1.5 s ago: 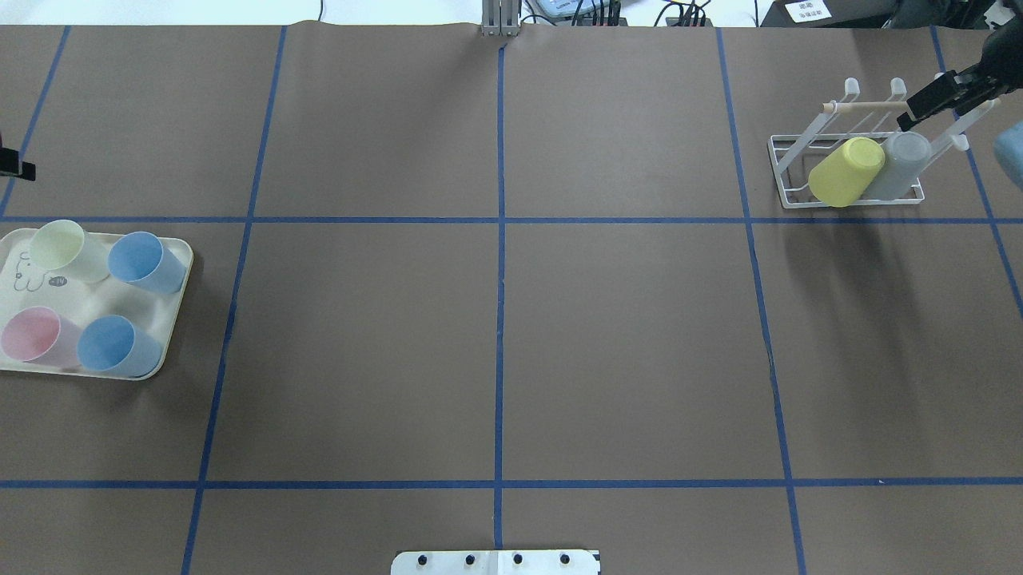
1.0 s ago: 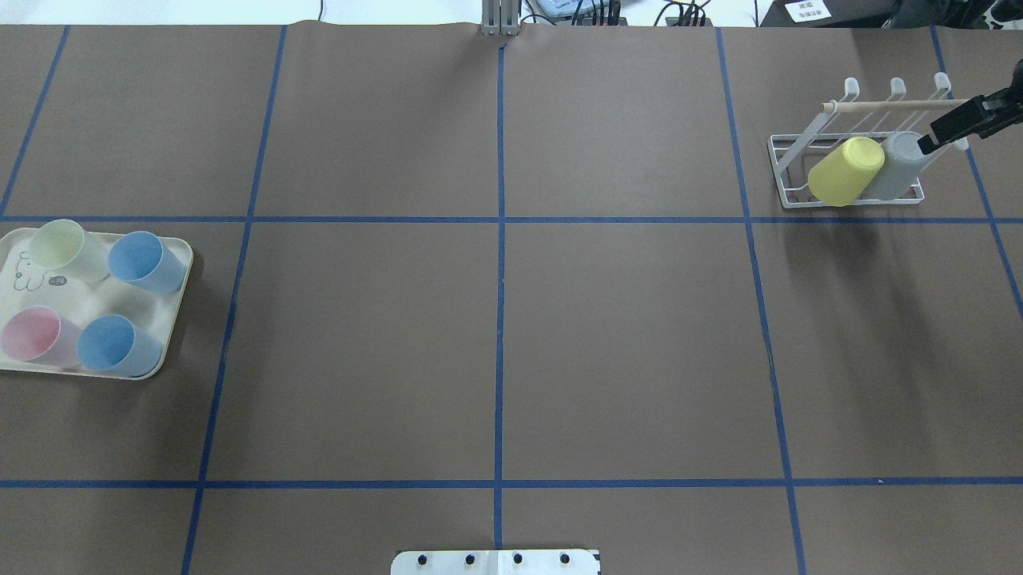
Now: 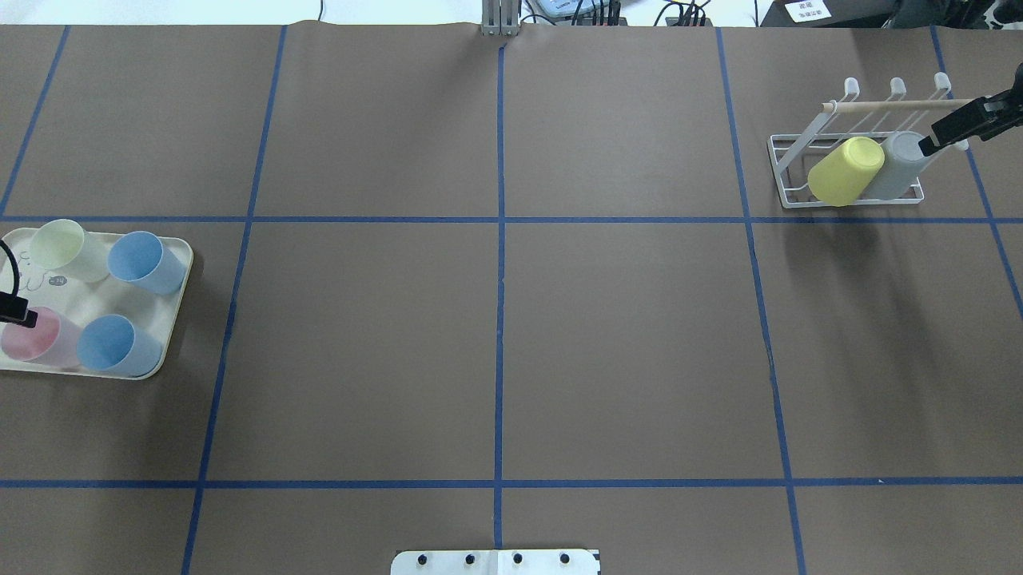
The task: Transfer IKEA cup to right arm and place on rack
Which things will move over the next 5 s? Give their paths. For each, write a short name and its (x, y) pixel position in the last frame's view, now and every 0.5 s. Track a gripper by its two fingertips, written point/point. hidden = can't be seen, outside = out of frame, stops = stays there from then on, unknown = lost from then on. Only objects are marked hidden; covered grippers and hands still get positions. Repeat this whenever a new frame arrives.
pink cup: (42, 337) (42, 313) (43, 288) (43, 264) (209, 203) (391, 189) (477, 179) (516, 166) (533, 185) (562, 210) (570, 220)
robot's left gripper: outside/(34, 328) (12, 340)/(19, 340) outside outside (168, 213)/(169, 212) (368, 217)/(369, 216) (450, 208)/(451, 206) (489, 208)/(489, 206) (508, 228)/(508, 226) (536, 254)/(536, 252) (541, 264)/(541, 262)
robot's right gripper: (924, 149)/(977, 135) (923, 150)/(975, 136) (919, 149)/(972, 135) (897, 131)/(952, 119) (816, 121)/(867, 127) (769, 114)/(803, 145) (731, 126)/(748, 169) (671, 156)/(669, 207) (621, 171)/(619, 223) (611, 174)/(609, 226) (610, 174)/(608, 225)

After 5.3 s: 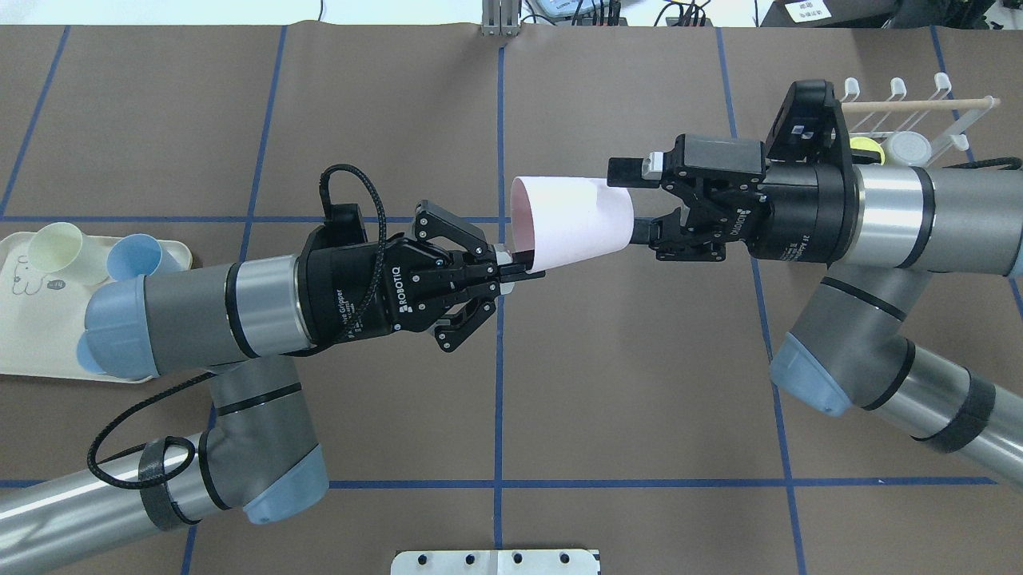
pink cup: (571, 222) (579, 229) (581, 230) (582, 231) (581, 233) (599, 219) (667, 162) (768, 128) (876, 134) (984, 139) (1003, 142)
robot's left gripper: (542, 265)/(542, 262) (548, 272)/(548, 270) (552, 272)/(552, 270) (553, 272)/(553, 270) (552, 278)/(551, 261) (522, 294)/(514, 221) (455, 263)/(450, 202) (386, 203)/(396, 137) (331, 172)/(356, 115) (316, 163)/(343, 107) (316, 163)/(343, 106)
robot's right gripper: (608, 176)/(606, 227) (599, 184)/(598, 235) (596, 185)/(595, 234) (598, 187)/(595, 235) (591, 193)/(590, 231) (601, 185)/(598, 223) (678, 122)/(678, 159) (837, 86)/(848, 112) (980, 84)/(1006, 94) (1017, 108)/outside (1008, 120)/outside

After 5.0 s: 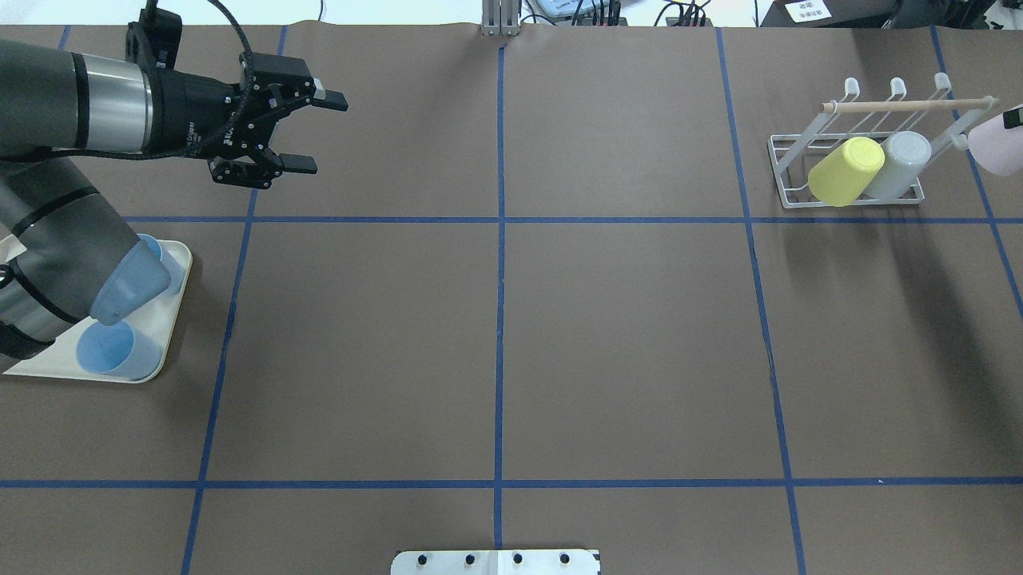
pink cup: (1002, 142) (988, 141) (980, 142) (968, 149) (951, 161) stops
robot's left gripper: (316, 163)/(343, 106) (316, 163)/(343, 106) (316, 162)/(344, 105) (317, 161)/(343, 104) (271, 160)/(302, 114) (156, 166)/(193, 142) (33, 162)/(85, 158) outside/(45, 192) outside/(42, 219) outside/(46, 233) (11, 245)/(55, 244)
robot's right gripper: (1007, 120)/outside (980, 120)/(1019, 112) (970, 122)/(1009, 114) (958, 124)/(1005, 113) (949, 123)/(1004, 110) (947, 121)/(1001, 108) (946, 122)/(1000, 109) (942, 126)/(995, 114) (934, 131)/(985, 118) stops

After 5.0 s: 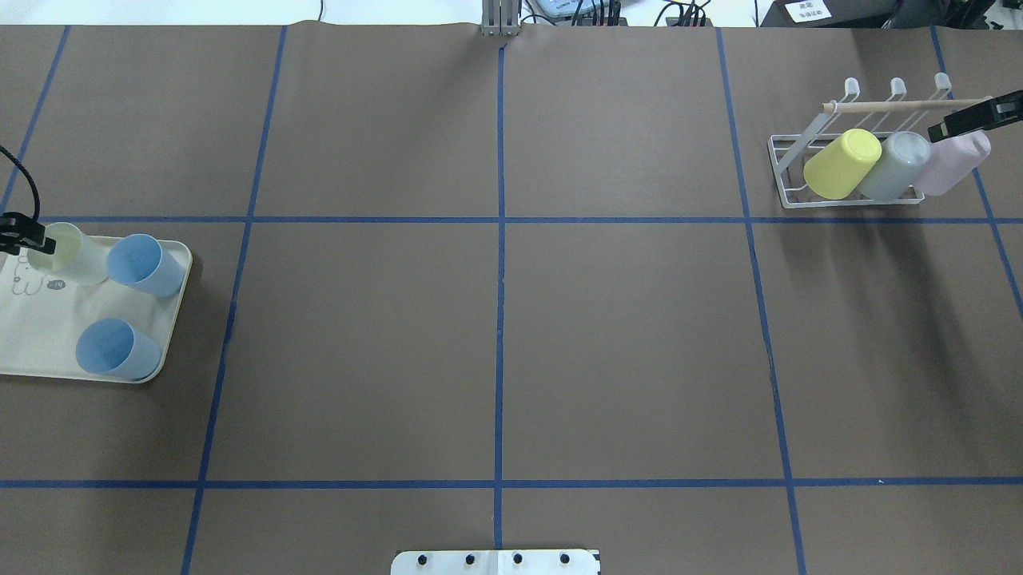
pale greenish-white cup: (69, 252) (69, 252) (66, 250) (51, 224) (48, 196) (191, 147) (328, 159) (469, 177) (490, 189) (498, 202) (511, 216)
robot's left gripper: (14, 246)/(55, 245) (34, 251)/(50, 250) (34, 248)/(35, 248) outside (20, 177)/(22, 176) (149, 157)/(150, 156) (365, 192)/(366, 191) (461, 211)/(461, 209) (465, 224)/(465, 222) (483, 248)/(483, 246) (490, 255)/(490, 253)
robot's right gripper: (931, 134)/(982, 122) (931, 135)/(981, 122) (924, 122)/(975, 109) (890, 68)/(941, 69) (805, 55)/(854, 75) (708, 110)/(758, 137) (614, 151)/(659, 185) (563, 153)/(590, 208) (548, 168)/(564, 226) (532, 171)/(546, 231) (523, 168)/(536, 230)

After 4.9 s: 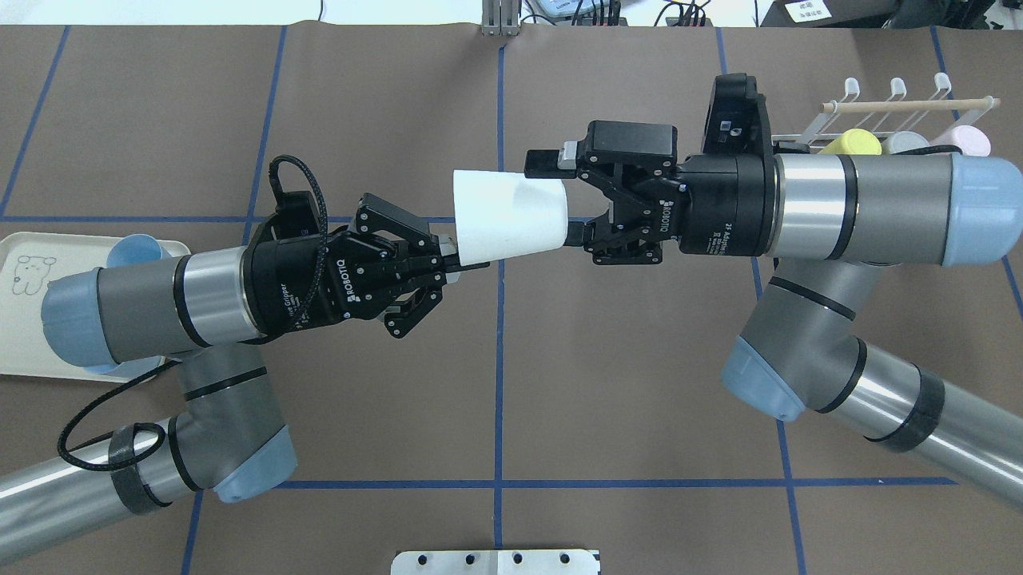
pale greenish-white cup: (510, 216) (513, 217) (511, 212) (542, 165) (584, 114) (730, 38) (814, 23) (858, 39) (873, 47) (867, 65) (855, 82)
robot's left gripper: (490, 255)/(489, 253) (491, 254)/(490, 250) (472, 274)/(459, 217) (366, 243)/(342, 166) (304, 211)/(293, 148) (219, 180)/(242, 137) (159, 152)/(194, 117) (149, 149)/(186, 118) stops
robot's right gripper: (524, 168)/(537, 230) (515, 181)/(525, 226) (517, 179)/(526, 224) (552, 123)/(557, 169) (638, 52)/(651, 85) (731, 9)/(758, 29) (821, 4)/(857, 8) (853, 29)/(892, 24) (856, 35)/(896, 28) (847, 60)/(886, 52) (840, 71)/(881, 62)

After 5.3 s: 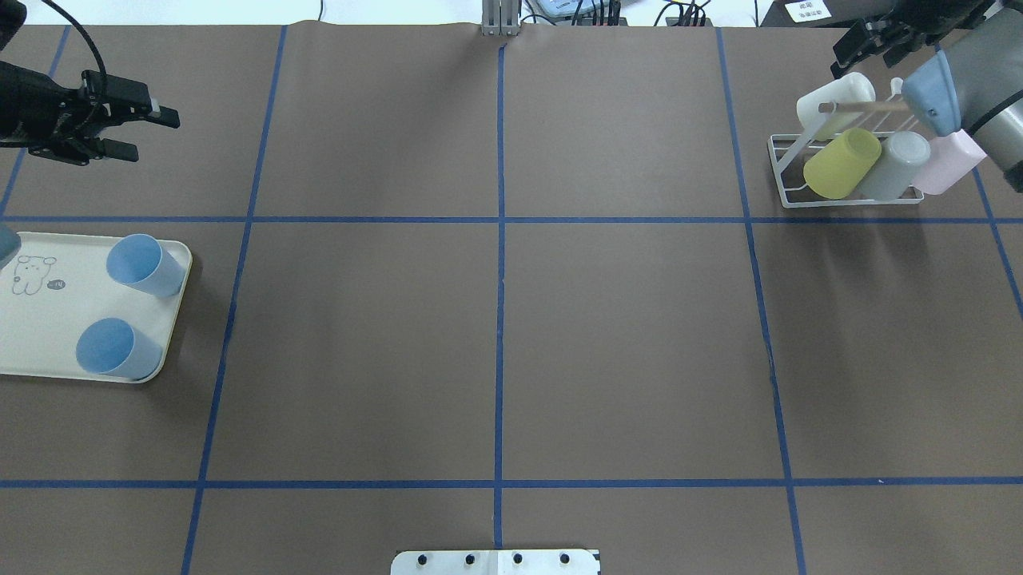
light blue cup: (118, 348) (118, 348) (118, 348) (118, 348) (118, 348) (118, 347) (125, 337) (198, 287) (289, 231) (348, 195) (407, 159)
robot's left gripper: (131, 158)/(169, 130) (83, 210)/(124, 189) (56, 291)/(102, 272) (55, 334)/(111, 318) (56, 355)/(113, 341) (86, 352)/(94, 350) (98, 341)/(99, 341) (176, 293)/(178, 293) (280, 247)/(281, 246) (356, 221)/(357, 219) (389, 188)/(389, 186)
robot's right gripper: (833, 73)/(887, 61) (827, 64)/(880, 52) (822, 62)/(875, 50) (825, 65)/(878, 53) (825, 65)/(878, 54) (826, 64)/(879, 52) (855, 103)/(910, 95) (816, 140)/(873, 142) (713, 173)/(764, 187) (625, 193)/(668, 215) (545, 193)/(578, 232)

